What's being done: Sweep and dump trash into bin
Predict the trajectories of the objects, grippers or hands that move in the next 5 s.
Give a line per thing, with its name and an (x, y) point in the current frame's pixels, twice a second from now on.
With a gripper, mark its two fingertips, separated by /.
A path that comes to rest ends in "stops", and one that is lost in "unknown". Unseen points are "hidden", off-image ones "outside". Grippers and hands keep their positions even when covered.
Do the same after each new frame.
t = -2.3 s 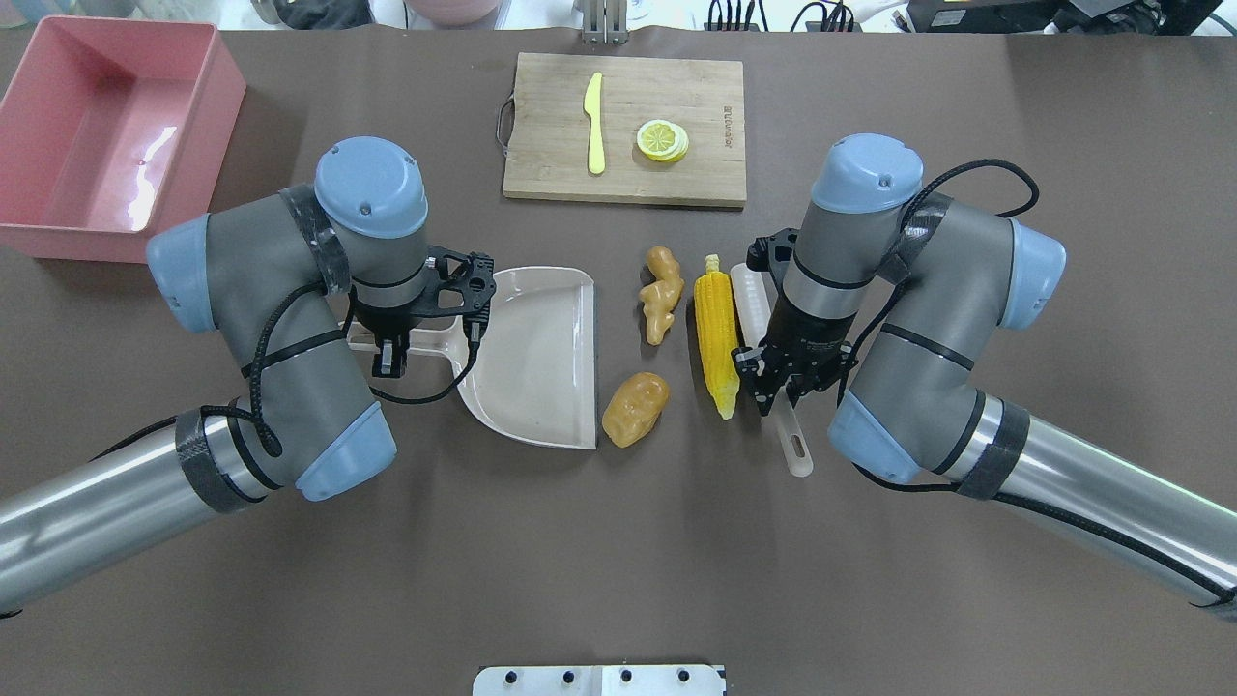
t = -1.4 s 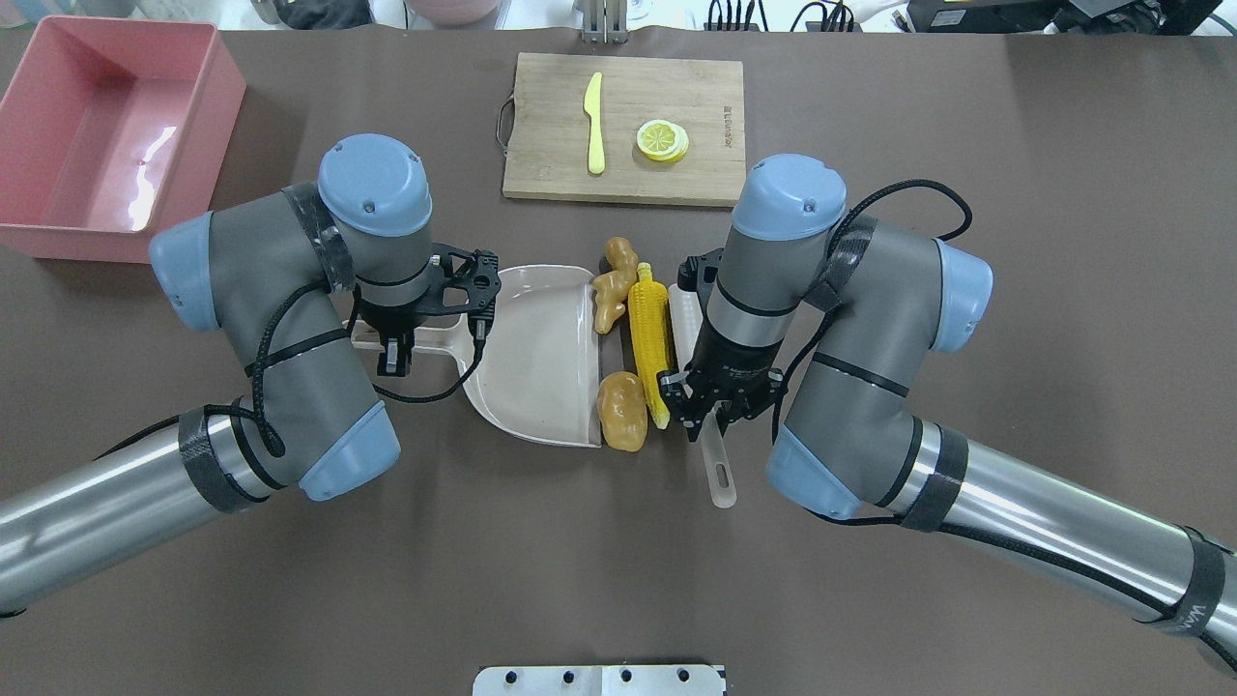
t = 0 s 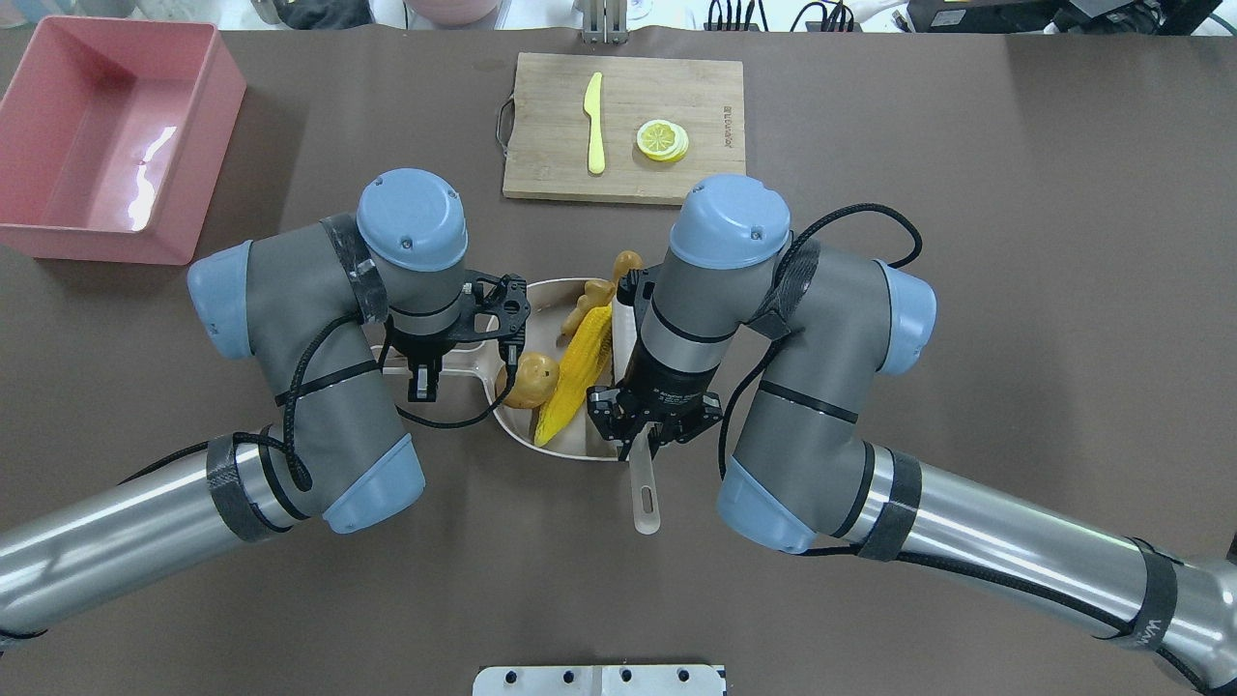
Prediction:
white dustpan: (545, 367) (541, 367) (541, 367) (542, 367) (543, 366) (543, 364) (545, 363) (552, 364) (563, 356) (566, 330) (504, 247)
white hand brush with black bristles: (632, 406) (642, 389) (645, 375) (679, 354) (726, 333) (717, 321) (707, 315) (704, 317) (725, 311) (779, 285) (856, 234)
yellow corn cob: (576, 369) (579, 369) (584, 370) (588, 371) (590, 370) (590, 366) (591, 364) (599, 363) (607, 353) (603, 322) (543, 233)
brown potato: (528, 381) (530, 379) (533, 380) (535, 381) (533, 380) (532, 378) (533, 378) (541, 377) (551, 355) (549, 303) (484, 227)
tan ginger root: (603, 292) (605, 292) (609, 293) (613, 294) (614, 292) (613, 288) (613, 285) (619, 285) (631, 277) (636, 243) (577, 148)
robot's left gripper: (431, 363)/(429, 387) (434, 361)/(431, 386) (435, 360)/(433, 384) (439, 362)/(437, 386) (438, 363)/(436, 388) (439, 363)/(437, 388) (436, 365)/(434, 389) (444, 370)/(442, 394) (456, 367)/(455, 391) (466, 355)/(466, 379) (418, 295)/(418, 319)
robot's right gripper: (619, 453)/(640, 454) (626, 440)/(647, 440) (628, 429)/(649, 430) (644, 415)/(665, 417) (724, 387)/(743, 386) (718, 370)/(737, 366) (704, 368)/(723, 364) (695, 370)/(715, 366) (719, 380)/(740, 374) (776, 356)/(798, 351) (841, 315)/(865, 312)

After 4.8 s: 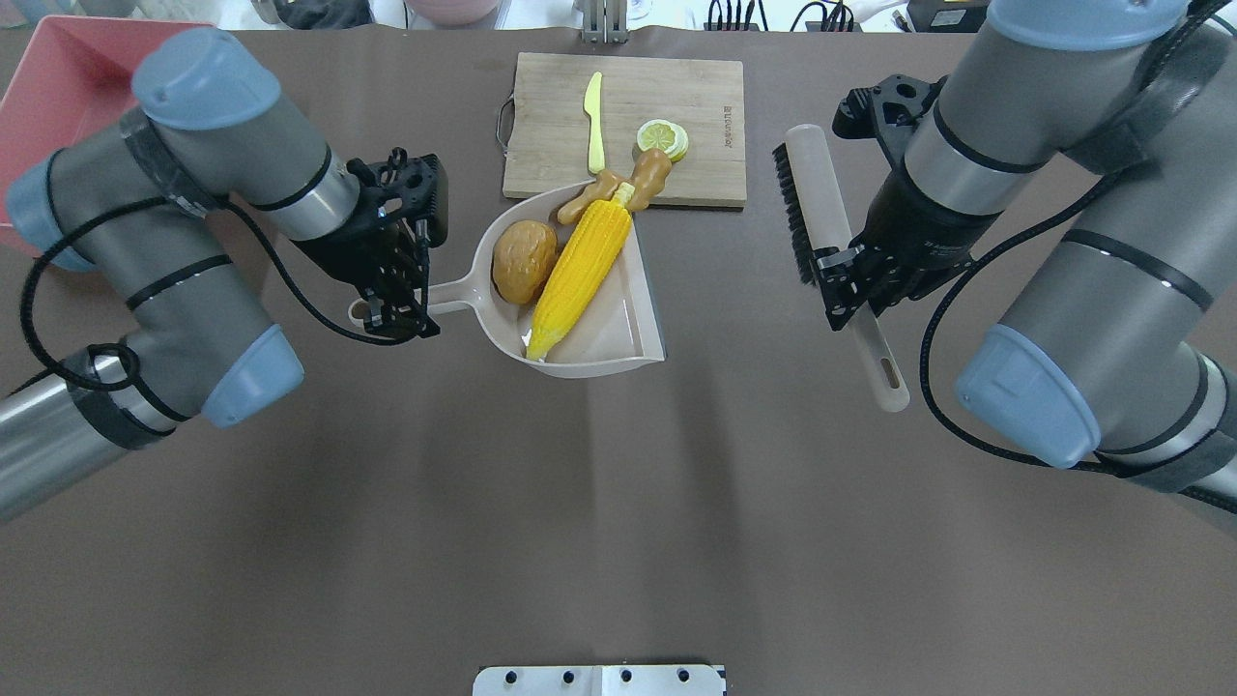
white dustpan: (545, 282) (424, 178) (248, 116) (79, 77) (26, 129) (7, 183) hidden hidden hidden (25, 93) (77, 33)
white hand brush with black bristles: (835, 249) (896, 203) (941, 166) (974, 136) (967, 138) (964, 137) (964, 138) (965, 140) (967, 143) (968, 145) (993, 143)
yellow corn cob: (582, 271) (466, 158) (279, 98) (88, 58) hidden hidden hidden (87, 188) (107, 197) (128, 206) (130, 207)
brown potato: (524, 261) (406, 161) (216, 94) (46, 43) hidden hidden hidden (9, 135) (28, 163) (47, 191) (48, 193)
tan ginger root: (617, 188) (501, 70) hidden hidden hidden (133, 154) (145, 166) stops
robot's left gripper: (443, 321)/(443, 345) (343, 240)/(343, 264) (166, 151)/(169, 177) outside outside outside outside outside outside outside outside
robot's right gripper: (822, 328)/(845, 324) (878, 288)/(902, 284) (946, 239)/(969, 236) (960, 225)/(984, 222) (951, 227)/(975, 223) (950, 225)/(974, 222) (949, 224)/(973, 221) (946, 228)/(971, 225) (944, 236)/(968, 233) (955, 230)/(980, 227) (996, 232)/(1020, 229)

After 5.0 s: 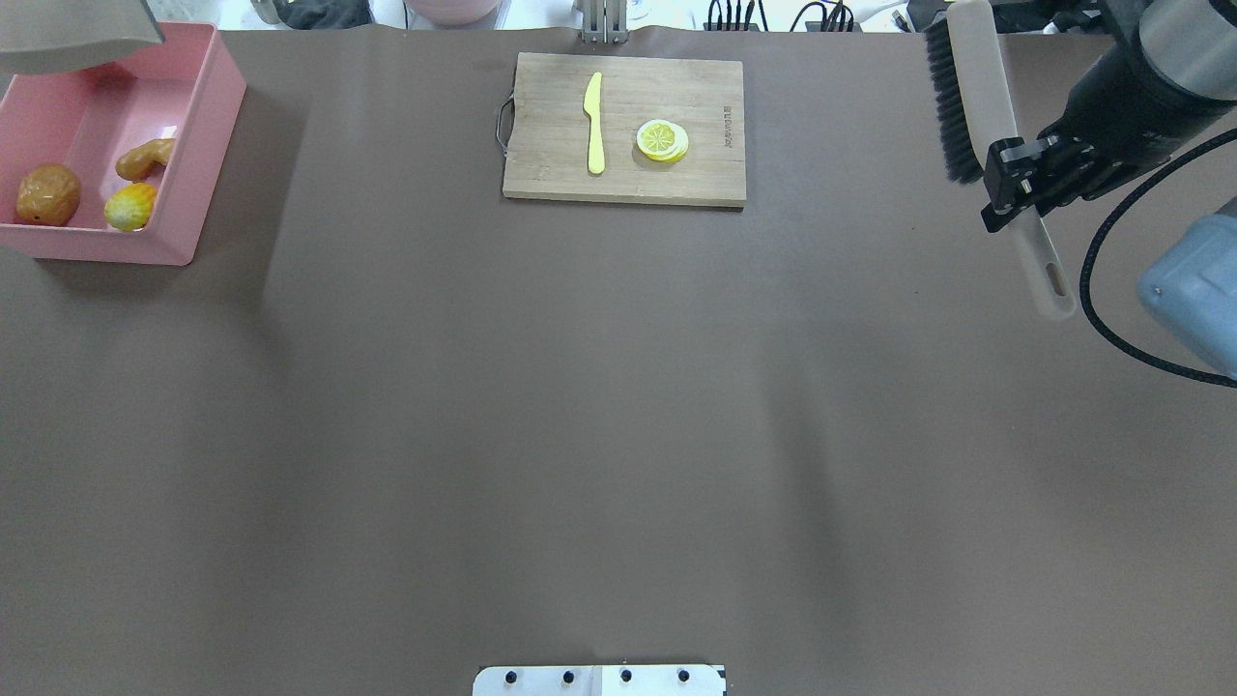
white dustpan: (70, 29) (212, 105) (345, 236) (375, 309) (363, 331) (368, 341) stops
white hand brush with black bristles: (992, 141) (1024, 178) (1059, 235) (1064, 264) (1048, 279) (1022, 310) (1008, 325) (998, 337) (1013, 352) stops
robot's left gripper: outside (68, 112)/(73, 143) (234, 235)/(233, 264) (273, 299)/(269, 326) (270, 319)/(265, 349) (302, 298)/(289, 370) (309, 302)/(296, 373) (313, 301)/(300, 372) (317, 297)/(303, 370) (285, 237)/(276, 314) (167, 103)/(206, 182)
robot's right gripper: (993, 231)/(1017, 228) (1032, 260)/(1054, 256) (1053, 308)/(1075, 306) (1052, 331)/(1074, 329) (1036, 344)/(1057, 342) (1017, 370)/(1037, 367) (1006, 381)/(1026, 379) (986, 382)/(1030, 376) (1004, 337)/(1078, 329) (1114, 282)/(1195, 277) (1198, 269)/outside

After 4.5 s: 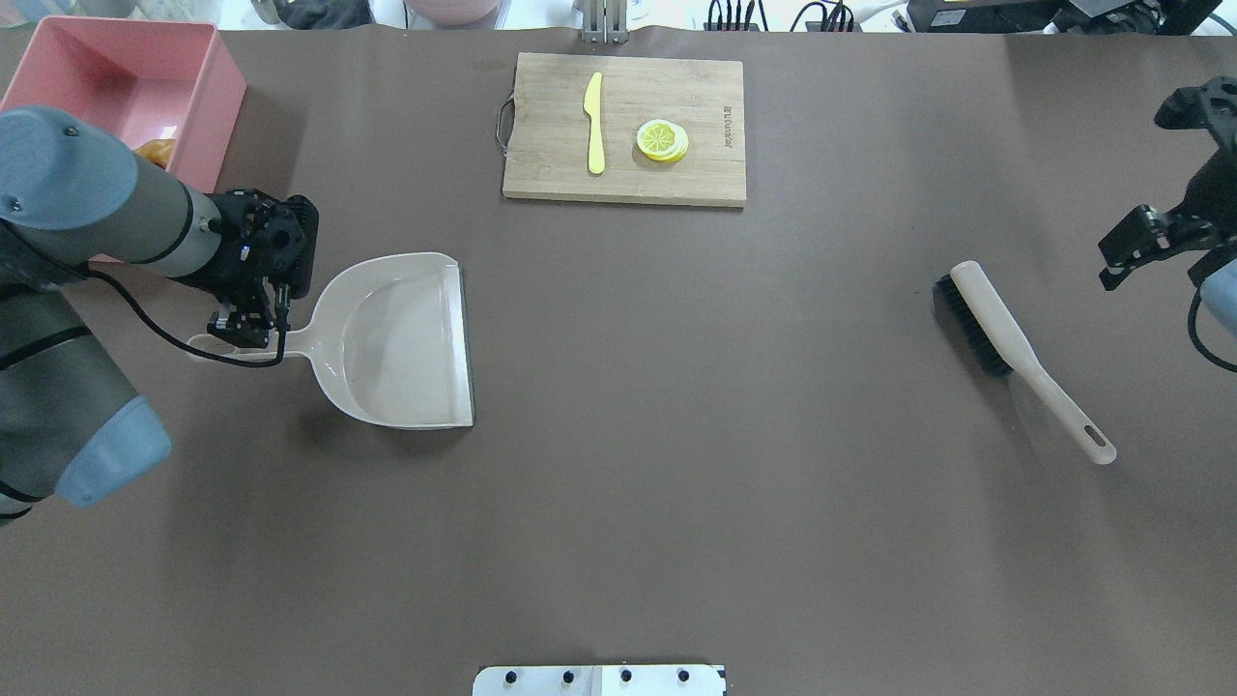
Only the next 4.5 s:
robot's left gripper: (277, 226)/(270, 303) (154, 93)/(199, 171) (66, 59)/(149, 107) outside/(73, 91) outside/(7, 83) outside outside outside outside outside
robot's right gripper: (1124, 279)/(1204, 275) (1204, 269)/outside outside outside outside outside outside outside outside outside

